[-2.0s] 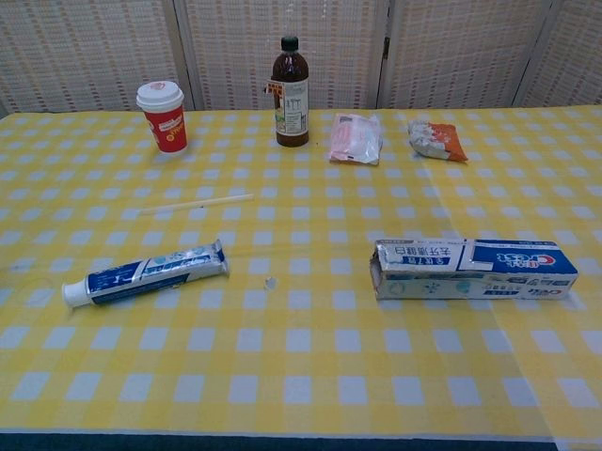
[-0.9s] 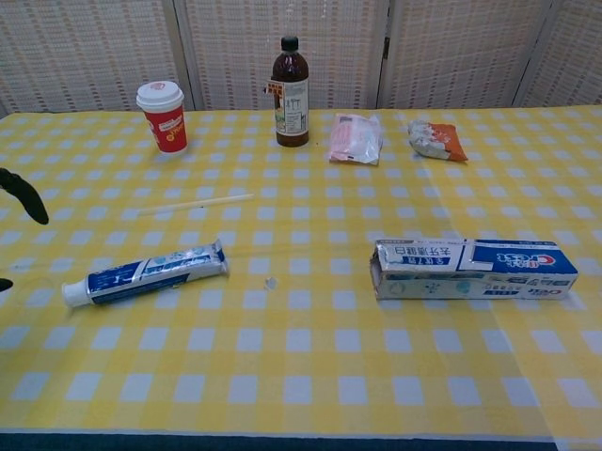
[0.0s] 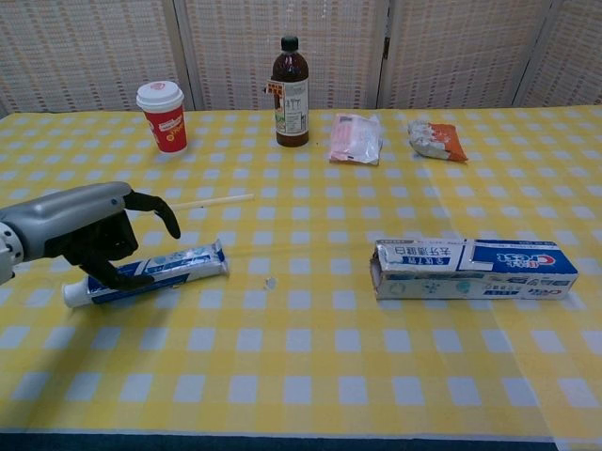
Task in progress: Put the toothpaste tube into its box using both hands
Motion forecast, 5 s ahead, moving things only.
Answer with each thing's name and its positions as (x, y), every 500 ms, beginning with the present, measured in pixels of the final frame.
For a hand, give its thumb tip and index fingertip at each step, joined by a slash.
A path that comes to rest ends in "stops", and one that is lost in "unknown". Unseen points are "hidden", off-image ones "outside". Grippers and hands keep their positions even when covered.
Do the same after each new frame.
blue and white toothpaste tube: (148, 275) (148, 275) (146, 281) (142, 286) (143, 286) (152, 265) (170, 255) (166, 233) (148, 213) (139, 199) (143, 145)
Crest toothpaste box: (472, 270) (472, 270) (472, 270) (472, 270) (472, 270) (472, 270) (472, 270) (472, 270) (472, 270) (474, 273) (457, 250)
left hand: (153, 279)/(177, 237) (171, 277)/(190, 238) (175, 295)/(191, 256) (177, 298)/(187, 266) (178, 296)/(185, 268) (178, 265)/(183, 233) (164, 242)/(168, 191) (144, 214)/(145, 148) (132, 195)/(130, 128) (126, 181)/(121, 116) (130, 120)/(117, 69)
right hand: outside outside outside outside outside outside (584, 245)/(529, 155) (539, 268)/(483, 186) (490, 288)/(444, 226) (469, 287)/(441, 243) (446, 257)/(433, 215)

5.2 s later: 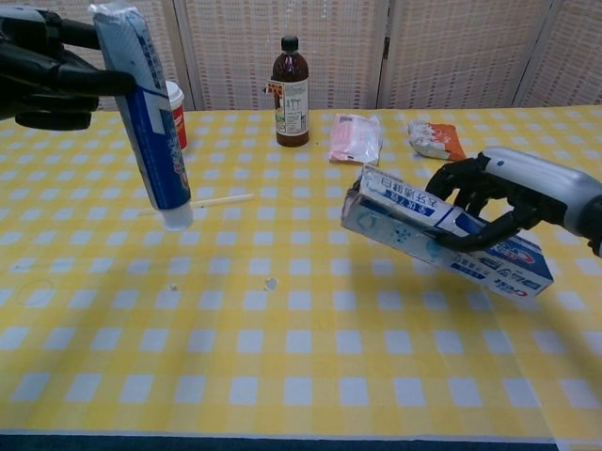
blue and white toothpaste tube: (147, 115) (172, 50) (191, 33) (198, 33) (202, 27) hidden hidden hidden hidden hidden hidden
Crest toothpaste box: (445, 233) (387, 190) (329, 195) (282, 189) (265, 166) (264, 135) (270, 112) (274, 121) (319, 137) (388, 180) (426, 234)
left hand: (134, 84)/(117, 41) (143, 3)/(122, 0) outside outside outside outside outside (130, 6)/(134, 0) (85, 54)/(99, 15) (28, 145)/(43, 71) (0, 207)/(3, 138)
right hand: (435, 239)/(426, 195) (385, 199)/(385, 152) (329, 202)/(333, 158) (284, 195)/(292, 153) (267, 172)/(281, 130) (267, 142)/(285, 98) (273, 120)/(292, 74) (279, 129)/(297, 82) (322, 146)/(329, 97) (384, 191)/(376, 145) (419, 242)/(396, 186)

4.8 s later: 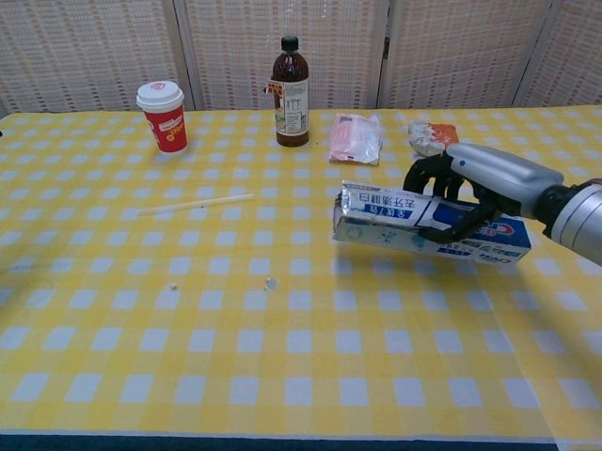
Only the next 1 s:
Crest toothpaste box: (430, 223) (421, 251) (421, 251)
left hand: (0, 202)/(2, 134) (0, 214)/(4, 145) outside
right hand: (419, 232)/(404, 192) (420, 257)/(383, 178) outside

